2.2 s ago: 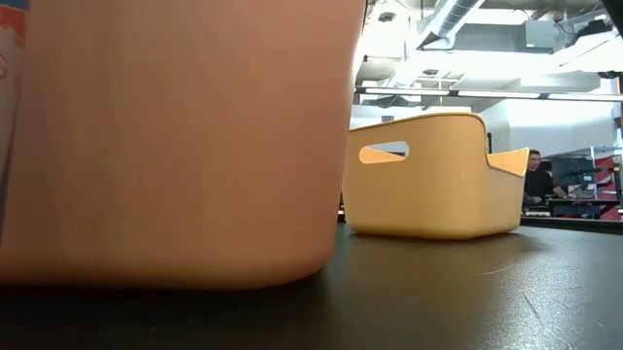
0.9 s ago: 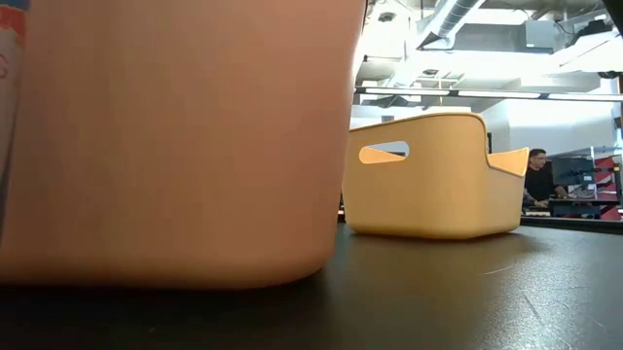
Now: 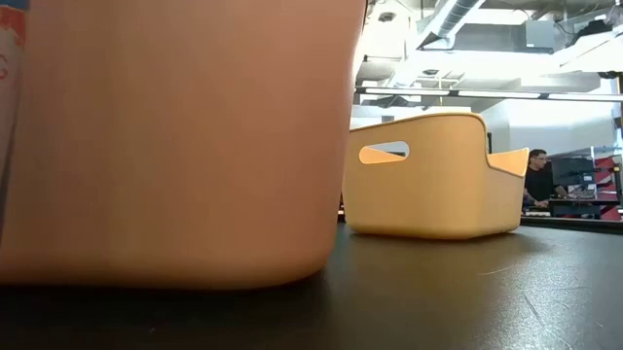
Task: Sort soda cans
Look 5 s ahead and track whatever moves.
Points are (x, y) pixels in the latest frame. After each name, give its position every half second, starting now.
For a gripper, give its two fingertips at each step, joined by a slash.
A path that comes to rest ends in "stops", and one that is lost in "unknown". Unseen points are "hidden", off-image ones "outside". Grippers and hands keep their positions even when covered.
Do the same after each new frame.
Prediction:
pink plastic bin: (175, 136) (186, 134) (188, 133) (189, 132) stops

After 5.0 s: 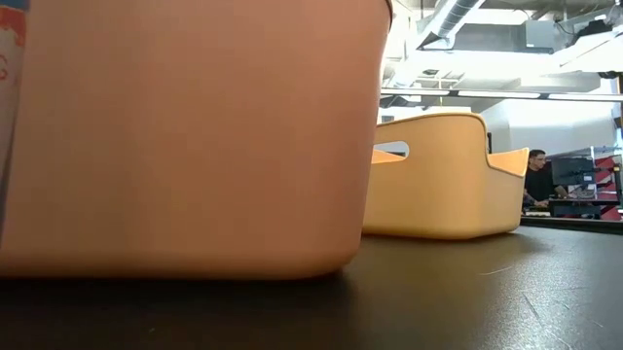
right gripper: outside outside (302, 122)/(350, 122) (303, 138)/(352, 138) (306, 165)/(355, 165) (307, 186)/(352, 186) (312, 196)/(346, 196) (313, 195)/(339, 195) outside outside outside

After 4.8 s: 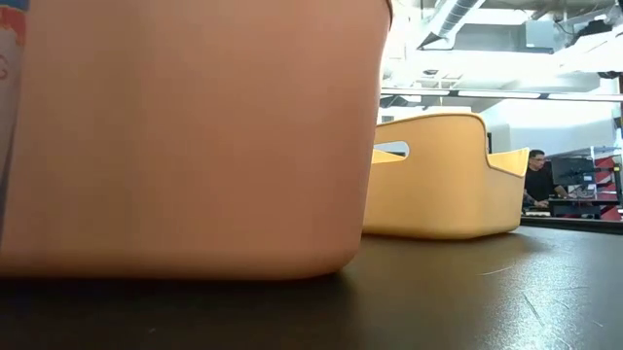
pink plastic bin: (193, 133) (193, 133) (193, 133) (205, 135) (215, 136) stops

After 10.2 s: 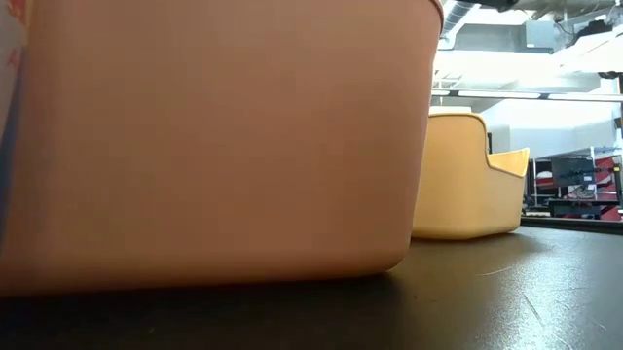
yellow plastic bin: (433, 179) (433, 179) (433, 179) (428, 183) (421, 189) stops

